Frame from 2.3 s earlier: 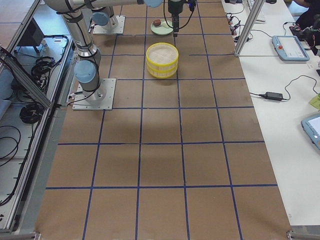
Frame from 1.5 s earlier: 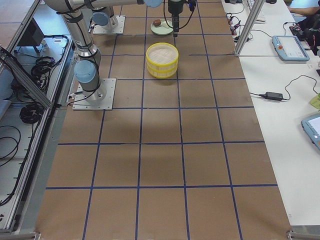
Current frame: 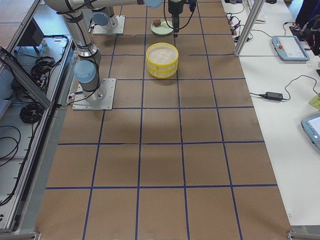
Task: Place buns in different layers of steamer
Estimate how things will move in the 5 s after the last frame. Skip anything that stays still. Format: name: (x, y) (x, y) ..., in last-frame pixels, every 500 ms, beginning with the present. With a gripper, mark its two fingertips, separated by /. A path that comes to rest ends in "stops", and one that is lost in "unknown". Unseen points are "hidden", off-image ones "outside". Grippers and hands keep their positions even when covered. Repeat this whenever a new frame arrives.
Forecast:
robot's left gripper: outside outside outside outside outside outside outside (167, 3)/(166, 10) (166, 13)/(164, 19) (165, 17)/(163, 23) (166, 17)/(164, 23)
robot's right gripper: (174, 27)/(175, 37) (174, 27)/(175, 37) (174, 27)/(175, 36) (174, 27)/(175, 36) (174, 27)/(175, 36) (174, 27)/(176, 36) (175, 27)/(176, 36) (175, 27)/(176, 37) (174, 27)/(175, 37) (175, 29)/(176, 39) (176, 49)/(177, 59)

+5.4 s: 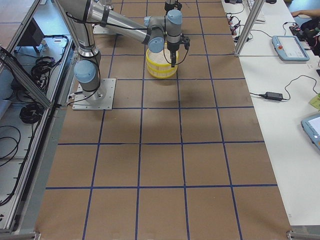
yellow upper steamer layer: (162, 57) (162, 57) (163, 58) (166, 58) (170, 58) (172, 61) (172, 68) (171, 70) (171, 72) (171, 73) (173, 65)
robot's left gripper: (166, 19)/(164, 24) (165, 20)/(164, 25) (166, 21)/(166, 22) (171, 10)/(171, 10) outside outside (173, 16)/(174, 16) (174, 36)/(174, 37) (167, 43)/(170, 46) (173, 31)/(174, 37) (175, 9)/(175, 15)
robot's right gripper: (171, 58)/(172, 67) (167, 61)/(167, 70) (166, 65)/(166, 68) (165, 64)/(165, 65) (170, 64)/(170, 65) (173, 76)/(173, 77) (171, 81)/(171, 82) (170, 82)/(170, 83) stops

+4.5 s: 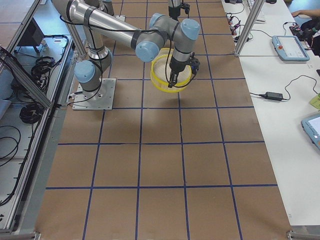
yellow upper steamer layer: (171, 73) (173, 64) (175, 56) (175, 49) (170, 50) (169, 53) (169, 55) stops
robot's left gripper: (174, 29)/(175, 35) (174, 8)/(174, 14) (165, 6)/(167, 11) (158, 8)/(162, 14) (156, 13)/(160, 19) (155, 17)/(159, 23) (155, 21)/(156, 23) (159, 18)/(159, 18) (167, 12)/(167, 13) (168, 16)/(169, 17) (167, 16)/(168, 17)
robot's right gripper: (170, 86)/(170, 87) (172, 83)/(172, 84) (176, 64)/(176, 65) (178, 57)/(179, 58) (173, 58)/(173, 59) (171, 61)/(172, 62) (171, 63)/(171, 63) (171, 63)/(171, 64) stops

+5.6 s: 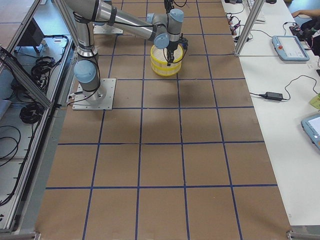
brown bun: hidden hidden (171, 32) (170, 39) (168, 48) (172, 54) (174, 57) stops
robot's left gripper: (166, 15)/(167, 16) (169, 18)/(169, 18) (172, 26)/(172, 26) (168, 35)/(171, 36) (167, 32)/(173, 35) (168, 29)/(173, 33) (176, 9)/(175, 14) outside outside stops
robot's right gripper: (168, 64)/(169, 65) (172, 54)/(174, 62) (178, 31)/(179, 41) (176, 27)/(176, 38) (175, 27)/(175, 38) (175, 27)/(175, 38) (174, 27)/(174, 38) (171, 24)/(172, 34) (171, 27)/(172, 36) stops

